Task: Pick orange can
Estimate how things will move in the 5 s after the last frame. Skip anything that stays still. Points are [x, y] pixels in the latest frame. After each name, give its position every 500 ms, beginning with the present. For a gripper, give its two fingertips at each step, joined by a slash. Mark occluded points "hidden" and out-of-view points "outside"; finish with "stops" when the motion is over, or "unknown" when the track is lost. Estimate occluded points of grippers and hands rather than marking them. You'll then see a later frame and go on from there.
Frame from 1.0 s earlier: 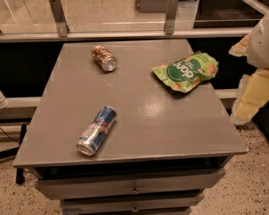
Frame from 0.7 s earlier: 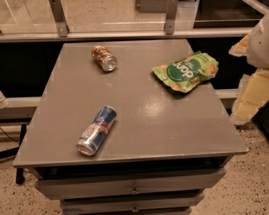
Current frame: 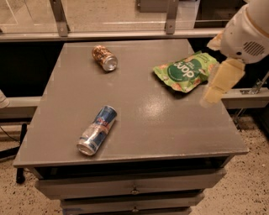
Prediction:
robot gripper with yellow fingers: [205, 104]/[209, 45] [164, 85]/[180, 38] [132, 69]/[158, 34] [129, 63]/[159, 31] [126, 63]/[157, 33] [113, 65]/[144, 39] [104, 63]/[134, 41] [96, 63]/[126, 42] [90, 67]/[119, 46] [91, 66]/[115, 48] [95, 64]/[110, 51]

